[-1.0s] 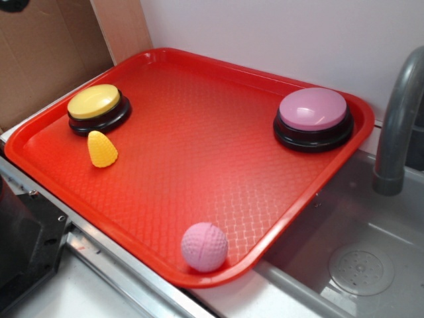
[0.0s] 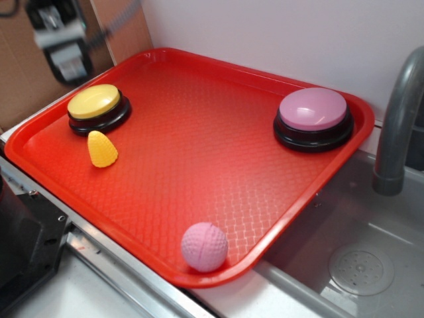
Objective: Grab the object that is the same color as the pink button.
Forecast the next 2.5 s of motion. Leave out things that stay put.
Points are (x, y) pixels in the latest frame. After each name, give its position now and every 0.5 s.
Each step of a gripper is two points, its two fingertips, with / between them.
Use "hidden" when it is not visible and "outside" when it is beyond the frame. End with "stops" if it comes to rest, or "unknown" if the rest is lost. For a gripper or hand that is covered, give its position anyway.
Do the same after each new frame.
pink dimpled ball: (205, 247) (205, 247) (205, 247) (200, 228) (193, 195) (187, 169)
robot's right gripper: (80, 42)/(85, 76) (171, 138)/(148, 180) (213, 214)/(178, 257) (233, 247)/(195, 281) (226, 247)/(198, 272) (195, 149)/(182, 173)

